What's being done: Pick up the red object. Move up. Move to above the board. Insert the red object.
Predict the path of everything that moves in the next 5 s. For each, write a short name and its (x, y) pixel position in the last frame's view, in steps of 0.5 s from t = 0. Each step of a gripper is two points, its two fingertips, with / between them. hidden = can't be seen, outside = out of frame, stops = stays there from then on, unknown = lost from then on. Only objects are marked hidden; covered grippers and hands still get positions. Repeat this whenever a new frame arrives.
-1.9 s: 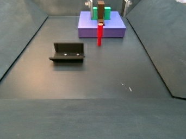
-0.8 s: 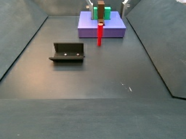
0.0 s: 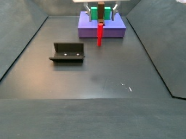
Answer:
red peg: (100, 34) (100, 34) (100, 34) (100, 34) (100, 34) (100, 34) (99, 29) (101, 11) hidden hidden hidden
gripper: (90, 21)/(111, 20) (89, 23)/(109, 23) (89, 29)/(108, 28) (95, 30)/(104, 30) (95, 30)/(104, 30) (94, 31)/(103, 30) (94, 28)/(102, 28) (95, 6)/(104, 6) outside outside outside

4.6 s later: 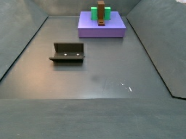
red peg: hidden hidden hidden (107, 1) (108, 1) (106, 6) (104, 7) (102, 8) (100, 9) (102, 11) (103, 13)
gripper: outside outside outside outside outside outside (100, 2)/(108, 3) (95, 3)/(103, 3) (96, 4)/(104, 4) (98, 6)/(106, 6) (99, 8)/(107, 8)

